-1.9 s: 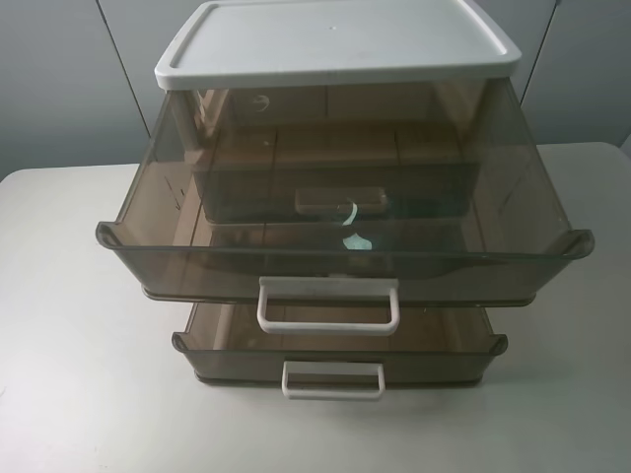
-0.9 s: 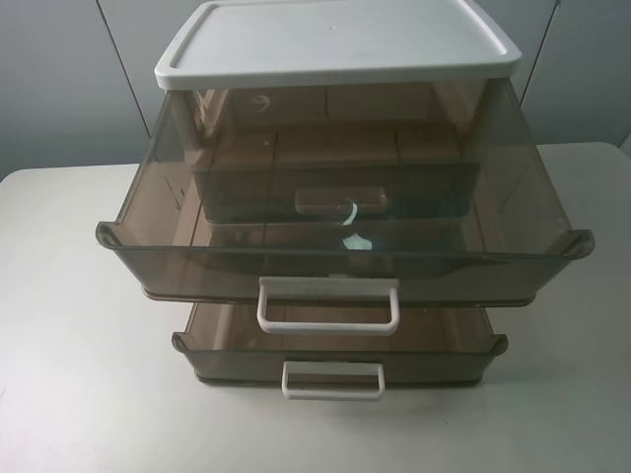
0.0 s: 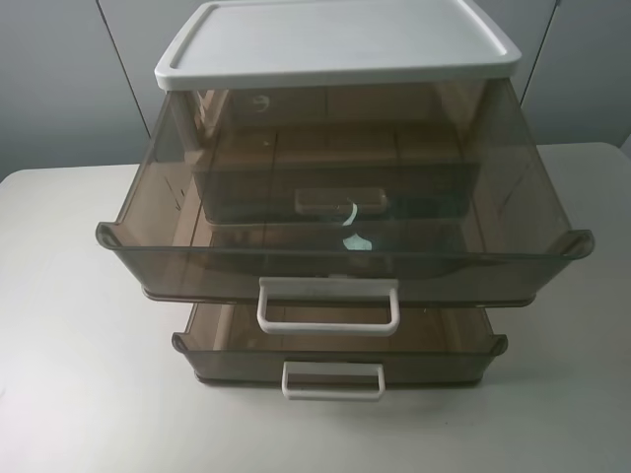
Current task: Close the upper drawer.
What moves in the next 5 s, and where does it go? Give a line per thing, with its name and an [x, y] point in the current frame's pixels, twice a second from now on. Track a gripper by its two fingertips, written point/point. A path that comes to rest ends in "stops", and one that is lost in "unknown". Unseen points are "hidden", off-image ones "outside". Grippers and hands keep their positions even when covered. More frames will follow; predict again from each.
translucent brown drawer with white handle: [341, 185] [341, 185] [341, 185] [341, 185] [341, 185] [341, 185] [342, 183] [340, 165] [338, 142] [338, 127] [337, 115]
black robot gripper: outside outside [486, 108]/[563, 270] [357, 195]/[331, 350] [333, 282]/[312, 434] [333, 312]/[327, 450] [342, 309]/[346, 432] [338, 272]/[341, 390] [335, 226]/[336, 339] [335, 191]/[336, 295] [330, 161]/[330, 258]

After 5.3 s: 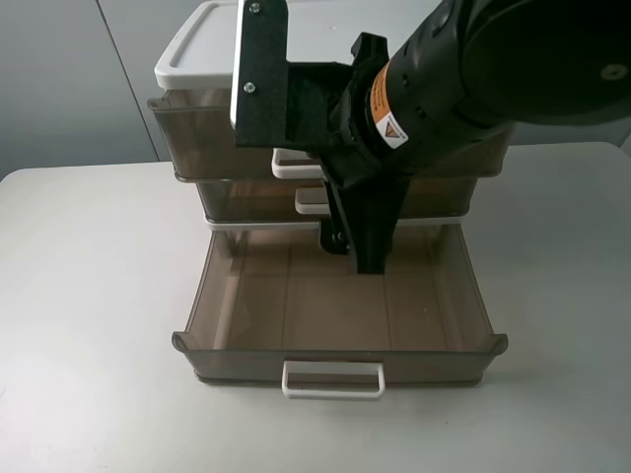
black robot gripper: [333, 146]/[332, 236] [332, 129]/[328, 214] [331, 125]/[327, 210] [326, 121]/[317, 206] [318, 126]/[302, 214] [312, 145]/[290, 242] [311, 168]/[291, 261] [298, 161]/[278, 254] [278, 154]/[257, 245] [269, 154]/[244, 248] [380, 158]/[352, 280]

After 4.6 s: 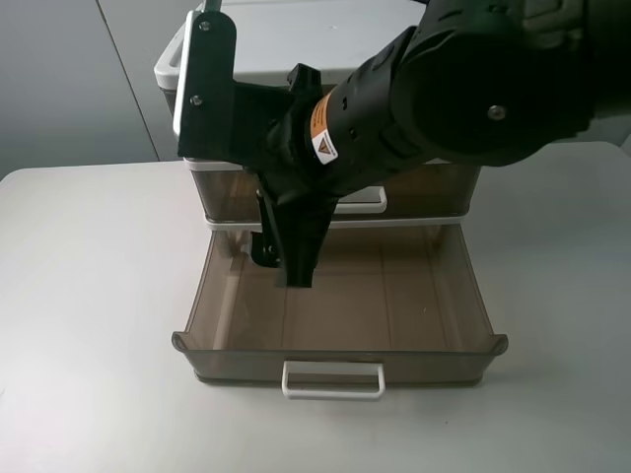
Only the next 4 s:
black robot gripper: [268, 155]/[243, 248] [395, 158]/[367, 285] [491, 161]/[461, 312] outside outside outside outside outside outside

